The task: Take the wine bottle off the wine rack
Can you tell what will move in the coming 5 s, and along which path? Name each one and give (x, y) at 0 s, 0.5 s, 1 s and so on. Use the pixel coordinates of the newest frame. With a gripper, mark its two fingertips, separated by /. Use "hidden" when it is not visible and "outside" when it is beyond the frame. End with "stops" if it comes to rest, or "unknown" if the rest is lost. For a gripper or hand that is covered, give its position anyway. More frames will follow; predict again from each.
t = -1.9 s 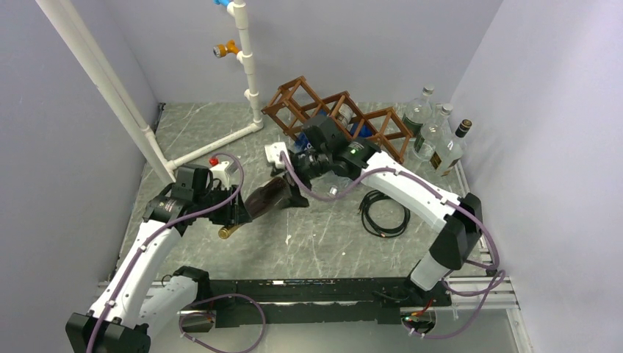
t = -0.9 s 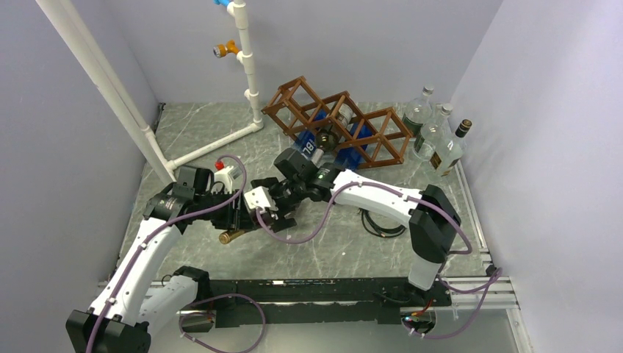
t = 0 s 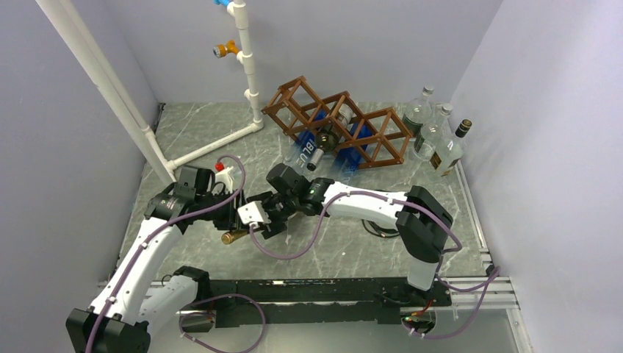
brown wine bottle with gold foil: (269, 217) (274, 221) (279, 224) (287, 225) (296, 221) (303, 215) (307, 211) (310, 208) stops
robot's left gripper: (249, 227)/(258, 227) (242, 215)/(260, 217) (236, 206)/(256, 208) (224, 178)/(247, 185) (220, 171)/(243, 183) (227, 173)/(249, 190) (242, 179)/(259, 204) (252, 181)/(266, 208) (274, 184)/(287, 210) (283, 180)/(297, 202) (288, 181)/(298, 197)
robot's right gripper: (261, 233)/(252, 213) (263, 239)/(253, 219) (269, 239)/(259, 219) (281, 244)/(271, 225) (289, 238)/(280, 219) (294, 228)/(286, 209) (296, 223)/(289, 204) (299, 220)/(292, 201) stops

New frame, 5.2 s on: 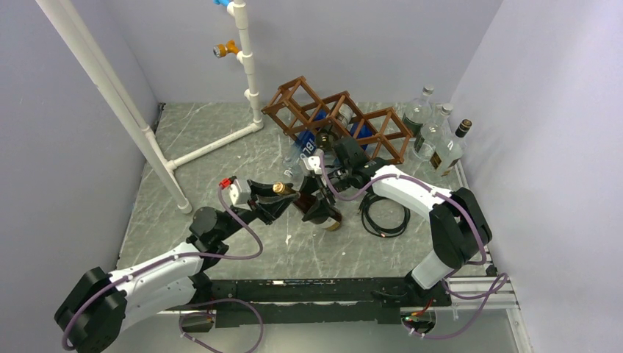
brown wine bottle with gold foil: (311, 208) (312, 207) (308, 211) (301, 210) (290, 205) (278, 193) (265, 180) (254, 164) (246, 145) (236, 131) (231, 126)
robot's left gripper: (293, 187)/(297, 193) (296, 185)/(300, 191) (292, 185)/(297, 191) (290, 181)/(295, 187) (279, 173)/(284, 178) (260, 158)/(266, 161) (251, 145)/(257, 148) (241, 131)/(248, 133) (239, 111)/(246, 113) (226, 96)/(234, 97) (220, 93)/(229, 94)
robot's right gripper: (301, 219)/(294, 201) (302, 219)/(295, 201) (305, 220)/(294, 193) (309, 219)/(298, 190) (311, 214)/(301, 185) stops

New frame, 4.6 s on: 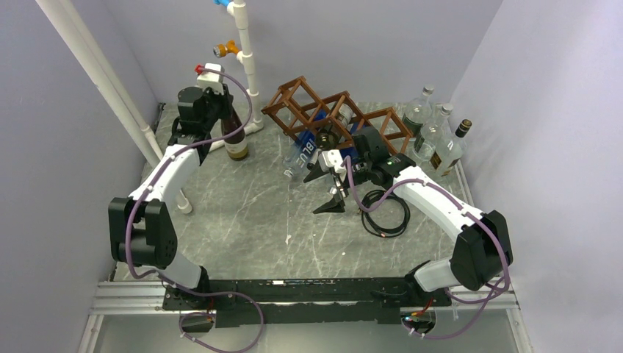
robot's left gripper: (224, 94)/(231, 95) (214, 83)/(228, 84) (200, 65)/(229, 67) (191, 63)/(225, 66) (202, 95)/(233, 102) (218, 122)/(244, 131) (237, 141)/(257, 145) (248, 152)/(264, 153) (264, 156)/(285, 161) (269, 155)/(293, 159) (271, 152)/(298, 152)
robot's right gripper: (313, 212)/(304, 182) (314, 212)/(304, 182) (314, 212)/(305, 182) (318, 207)/(310, 177) (323, 202)/(317, 170) (342, 195)/(341, 162) (359, 194)/(365, 163) (376, 192)/(390, 166) (377, 188)/(393, 164) stops

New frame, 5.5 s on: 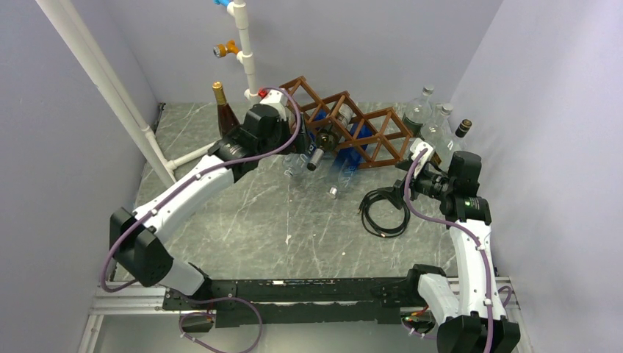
robot's left gripper: (283, 140)/(311, 141) (295, 142)/(321, 146) (302, 147)/(326, 152) (307, 147)/(331, 153) (309, 150)/(333, 155) (312, 151)/(334, 156) (315, 151)/(335, 156) (318, 153)/(334, 157) (322, 155)/(329, 156) (315, 162)/(322, 163) (308, 169)/(315, 171)

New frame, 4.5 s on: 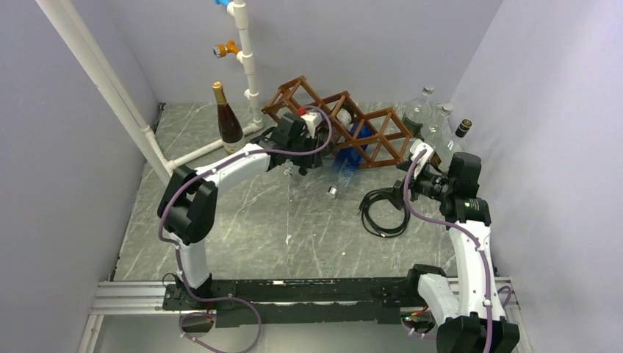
dark green wine bottle with silver neck: (329, 134) (324, 144) (316, 152) (311, 159) (308, 164) (308, 170) (312, 176) (318, 187) (326, 200) (336, 216) (343, 226)
robot's left gripper: (315, 162)/(322, 164) (308, 170)/(315, 172) (301, 177)/(308, 180) (293, 187)/(300, 189) (289, 192)/(296, 195) (287, 200)/(294, 203) (291, 205)/(297, 209) (293, 215)/(299, 219) (298, 227)/(304, 232) (309, 241)/(313, 246) (315, 247)/(319, 251)
robot's right gripper: (379, 189)/(396, 166) (379, 189)/(396, 166) (379, 189)/(396, 166) (379, 190)/(396, 166) (379, 190)/(396, 167) (379, 190)/(396, 167) (379, 190)/(396, 167) (377, 197)/(392, 171) (375, 211)/(384, 182) (375, 219)/(380, 186) (365, 235)/(357, 202)

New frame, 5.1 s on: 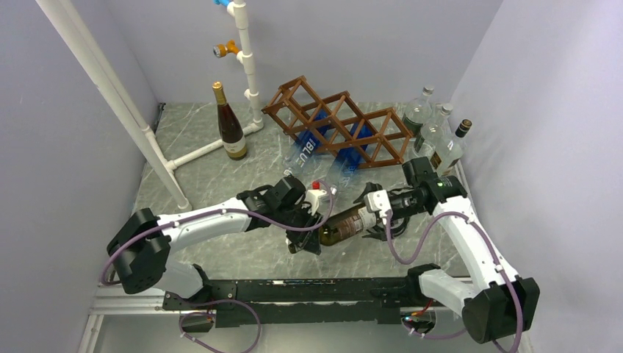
dark green wine bottle with silver neck: (344, 226) (346, 227) (348, 227) (349, 226) (350, 225) (352, 225) (353, 225) (355, 224) (356, 223) stops
robot's left gripper: (315, 248)/(320, 252) (316, 250)/(321, 254) (320, 250)/(324, 254) (323, 247)/(327, 250) (323, 248)/(327, 250) (325, 244)/(332, 248) (325, 235)/(331, 245) (319, 221)/(325, 238) (299, 201)/(309, 225) (286, 205)/(295, 236) (300, 203)/(309, 235)
robot's right gripper: (363, 236)/(354, 203) (356, 238)/(344, 208) (354, 243)/(342, 214) (352, 238)/(340, 213) (351, 237)/(341, 214) (352, 240)/(343, 216) (353, 242)/(345, 217) (353, 243)/(346, 218) (353, 242)/(346, 217) (351, 240)/(347, 215) (350, 236)/(346, 210)

